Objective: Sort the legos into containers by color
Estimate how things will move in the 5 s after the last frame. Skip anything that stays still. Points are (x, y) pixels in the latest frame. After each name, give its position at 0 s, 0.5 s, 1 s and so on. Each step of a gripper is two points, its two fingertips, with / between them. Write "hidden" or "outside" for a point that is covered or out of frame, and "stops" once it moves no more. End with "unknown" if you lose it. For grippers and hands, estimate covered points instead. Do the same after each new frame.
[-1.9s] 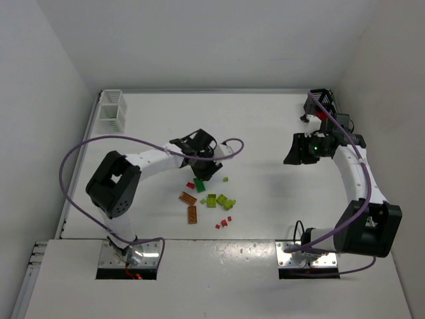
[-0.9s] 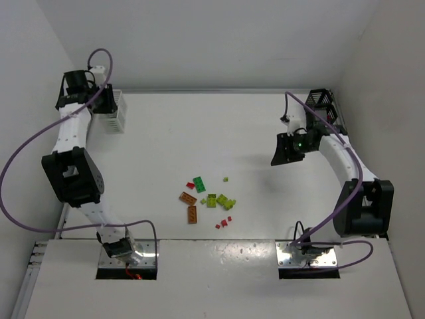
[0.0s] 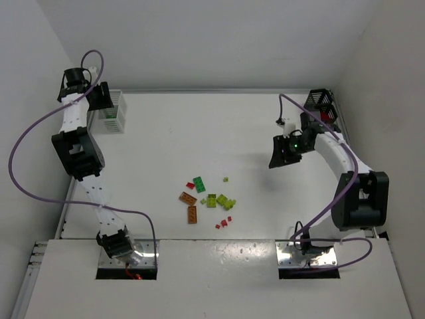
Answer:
red rectangular brick: (191, 185) (191, 185) (191, 185) (191, 185) (191, 185) hidden hidden hidden (216, 140) hidden hidden
robot's left gripper: (100, 108)/(113, 106) (98, 104)/(117, 102) (91, 114)/(114, 113) (97, 123)/(115, 118) (98, 122)/(116, 118) (99, 128)/(117, 123) (97, 144)/(117, 140) (87, 156)/(110, 151) (93, 160)/(114, 155) (145, 140)/(164, 143) (171, 132)/(190, 139)
robot's right gripper: (269, 167)/(276, 165) (246, 163)/(254, 157) (205, 182)/(214, 169) (183, 185)/(188, 174) (184, 187)/(189, 177) (189, 190)/(192, 182) (192, 189)/(193, 186) (195, 186)/(197, 183) (214, 147)/(216, 145) (275, 113)/(278, 112) (326, 96)/(330, 96)

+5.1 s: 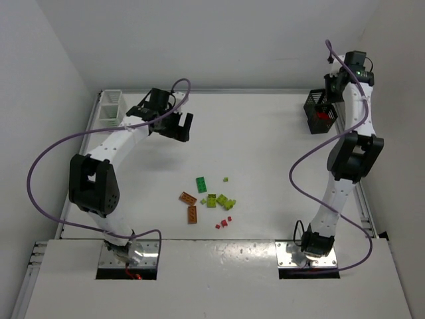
long dark green brick: (201, 184) (201, 184) (201, 184) (201, 184) (201, 184) (201, 184) (198, 183) (189, 172) (147, 118) (103, 105) (102, 107)
robot's left gripper: (169, 132)/(189, 139) (168, 131)/(188, 138) (168, 131)/(187, 139) (187, 150)/(199, 164) (196, 173)/(209, 185) (189, 178)/(207, 187) (196, 182)/(202, 185) (187, 172)/(193, 174) (137, 104)/(145, 104) (94, 100)/(101, 98) (99, 106)/(106, 105)
robot's right gripper: (326, 102)/(329, 101) (326, 104)/(329, 104) (321, 108)/(335, 106) (313, 115)/(326, 115) (303, 136)/(315, 136) (301, 138)/(313, 138) (301, 138)/(313, 138) (282, 163)/(291, 162) (256, 169)/(263, 165) (240, 176)/(246, 171) (239, 178)/(245, 173)

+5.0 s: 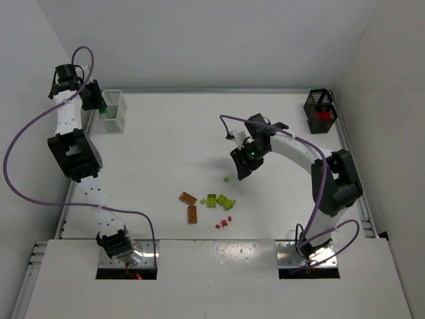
long dark green brick: (102, 107) (111, 115) (112, 117) hidden hidden hidden hidden hidden hidden hidden hidden
red square brick: (224, 223) (224, 223) (224, 223) (224, 224) (225, 235) (223, 233) (224, 234) hidden hidden hidden hidden
robot's left gripper: (100, 107)/(106, 105) (99, 108)/(115, 104) (106, 108)/(126, 105) (111, 122)/(131, 119) (109, 123)/(130, 120) (109, 124)/(130, 121) (110, 126)/(130, 123) stops
robot's right gripper: (239, 178)/(245, 173) (239, 180)/(246, 173) (231, 207)/(234, 194) (221, 225)/(224, 217) (221, 228)/(225, 218) (220, 230)/(224, 218) (221, 238)/(223, 225) (224, 240)/(225, 227) (223, 241)/(223, 230) (223, 239)/(223, 236) (220, 207)/(220, 204)

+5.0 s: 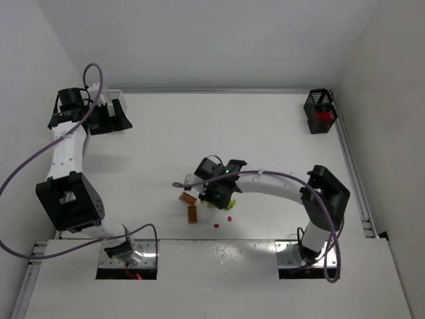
robot's left gripper: (112, 129)/(131, 125) (115, 137)/(135, 136) (92, 135)/(114, 132) (78, 146)/(100, 140) (74, 149)/(94, 145) (76, 149)/(96, 147) (108, 135)/(128, 141) (195, 171)/(200, 186) (203, 187)/(207, 203) (185, 180)/(186, 200) (186, 183)/(183, 203)
robot's right gripper: (220, 207)/(220, 204) (275, 122)/(277, 120) (315, 101)/(318, 100) (323, 109)/(325, 108) (322, 113)/(325, 112) (317, 113)/(333, 111) (308, 109)/(324, 106) (292, 140)/(307, 139) (290, 144)/(304, 145) stops

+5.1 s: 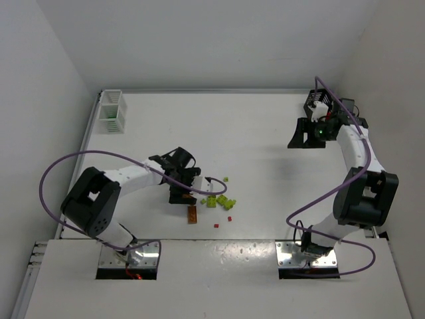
brown flat brick: (188, 198) (188, 198) hidden hidden (122, 92) (114, 86) (112, 88) (111, 93) (111, 98) hidden hidden
robot's left gripper: (187, 183)/(183, 202) (191, 187)/(187, 205) (193, 197)/(192, 204) (183, 161)/(185, 168) (129, 92)/(136, 94) (110, 82)/(116, 81) (109, 83)/(115, 81) (106, 88)/(112, 86) (99, 88)/(113, 85) (103, 71)/(118, 72) (130, 115)/(151, 123)
robot's right gripper: (288, 146)/(302, 146) (288, 148)/(301, 148) (287, 150)/(300, 151) (286, 151)/(298, 151) (284, 151)/(296, 151) (283, 153)/(294, 153) (283, 153)/(294, 154) (282, 154)/(294, 155) (281, 155)/(292, 157) (253, 168)/(263, 160) (239, 206)/(244, 195)

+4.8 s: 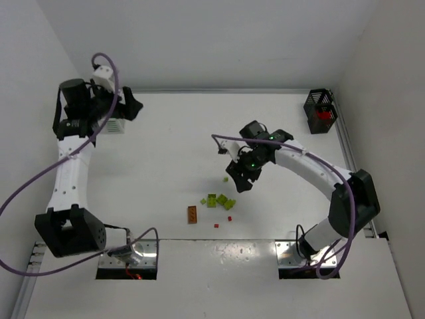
robot's left gripper: (122, 97)/(142, 104) (130, 120)/(151, 129) (131, 122)/(151, 130) (132, 123)/(151, 130) (132, 123)/(152, 130) (131, 124)/(151, 130) (122, 130)/(142, 134) (127, 129)/(147, 135) (137, 133)/(157, 140) (145, 139)/(164, 146) (167, 161)/(180, 174)
robot's right gripper: (239, 191)/(244, 179) (235, 221)/(238, 211) (229, 221)/(231, 211) (227, 221)/(228, 213) (229, 220)/(231, 213) (230, 218)/(231, 216) (244, 178)/(246, 176) (298, 113)/(300, 112) (323, 107)/(325, 106) (319, 113)/(327, 112) (311, 120)/(321, 119)

